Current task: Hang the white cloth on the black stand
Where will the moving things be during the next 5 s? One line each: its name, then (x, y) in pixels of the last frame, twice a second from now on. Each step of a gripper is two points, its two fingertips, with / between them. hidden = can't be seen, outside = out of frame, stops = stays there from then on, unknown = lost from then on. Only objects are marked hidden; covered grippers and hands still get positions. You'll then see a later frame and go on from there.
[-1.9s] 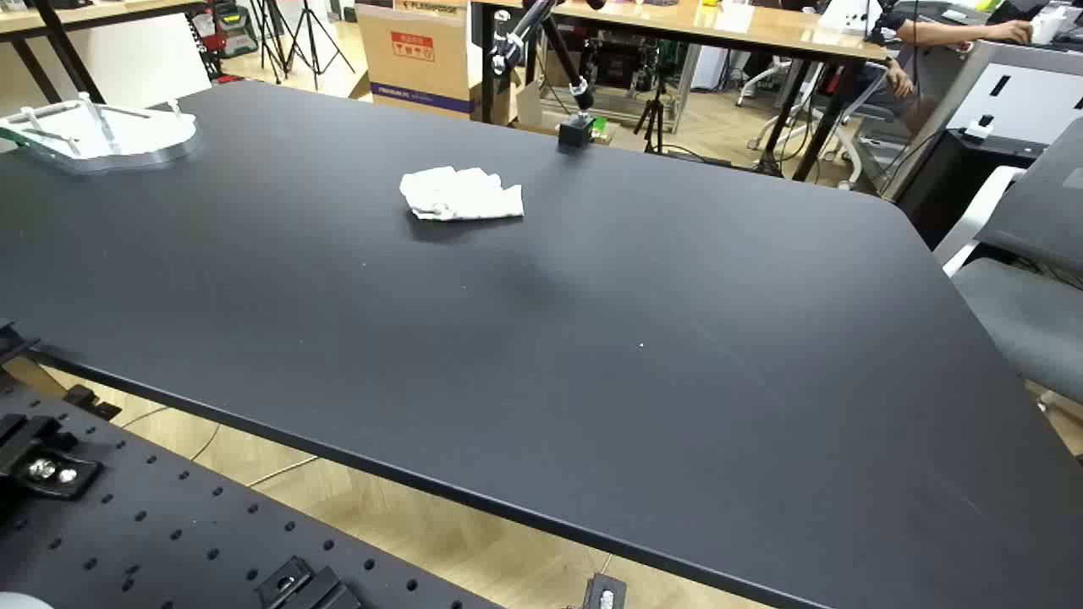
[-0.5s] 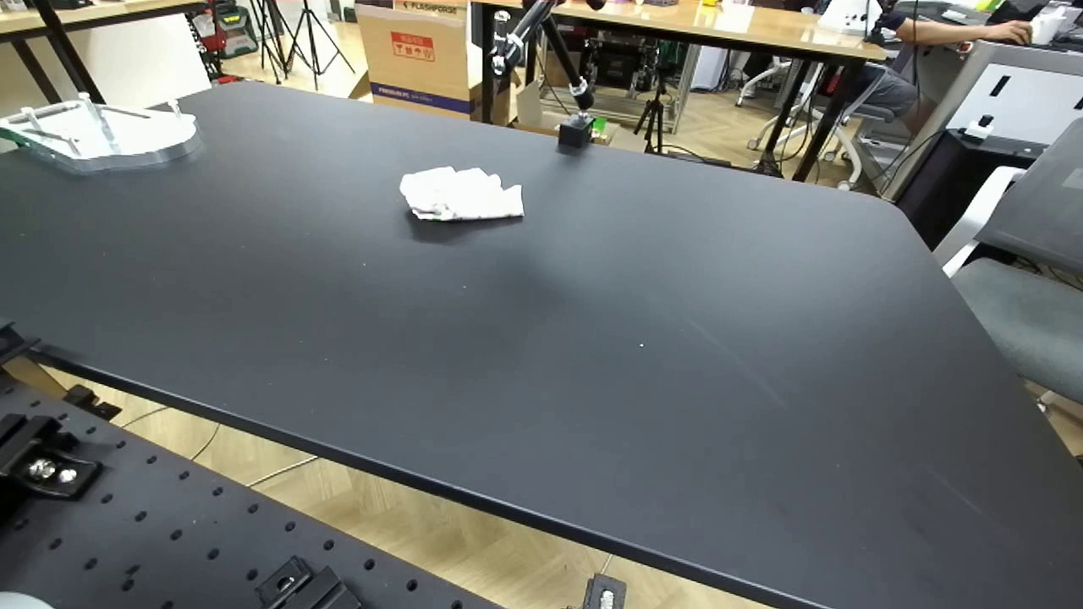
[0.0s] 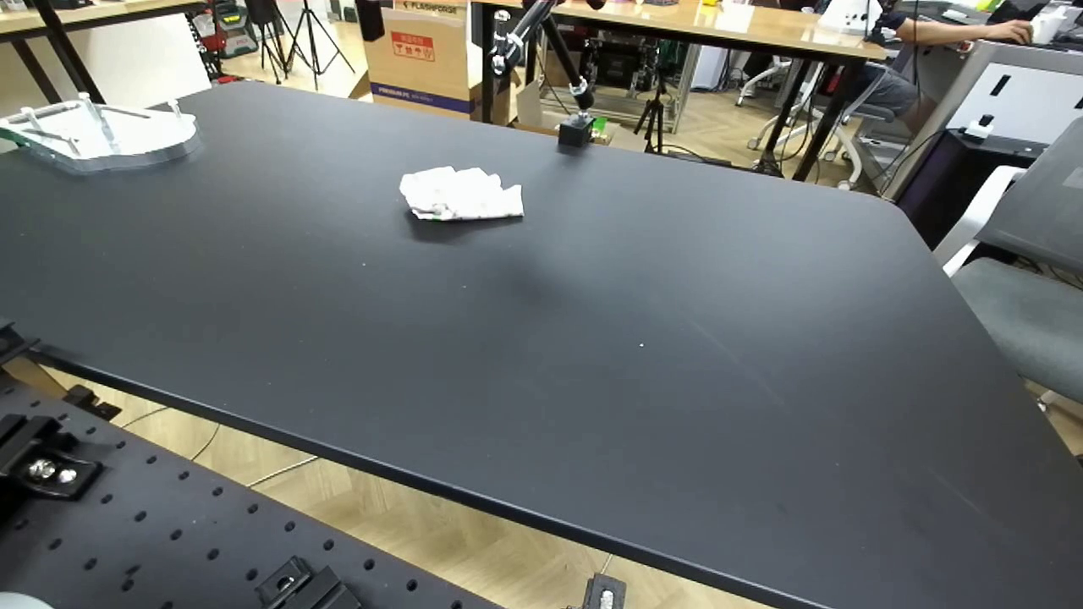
black two-finger gripper: (266, 20)/(374, 37) (293, 31)/(393, 44) (327, 74)/(412, 86) (363, 129)/(442, 142) (376, 131)/(452, 140) (384, 138)/(457, 144) (382, 159)/(446, 171) (396, 180)/(445, 193) (411, 186)/(436, 195) stops

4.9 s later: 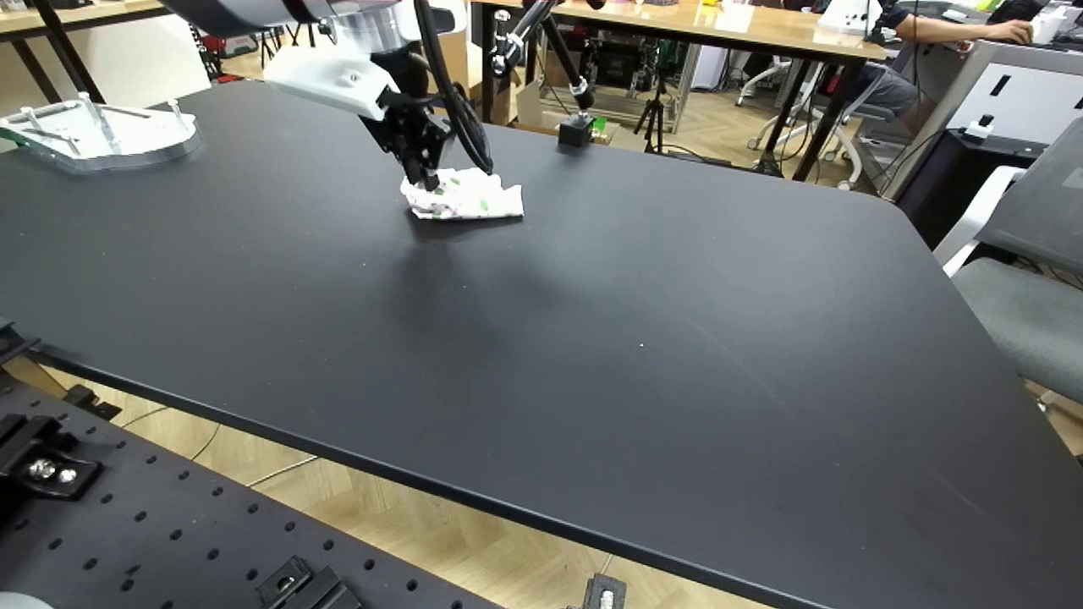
white patterned cloth: (459, 195) (459, 195) (459, 195) (460, 196) (458, 176) (448, 108) (439, 41) (458, 12) (497, 10) (501, 45) (500, 50)
black two-finger gripper: (418, 184)/(431, 189) (402, 182)/(439, 197) (395, 185)/(442, 205) (408, 197)/(429, 208) (413, 200)/(421, 205) outside outside outside outside outside outside

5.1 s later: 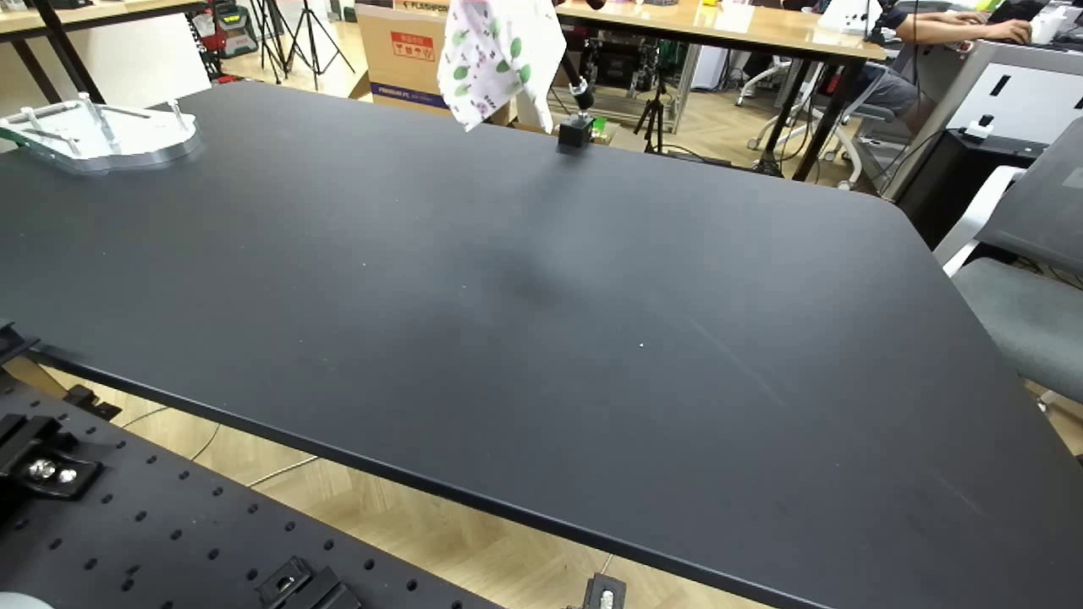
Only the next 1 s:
white patterned cloth: (499, 51) (517, 52) (526, 49)

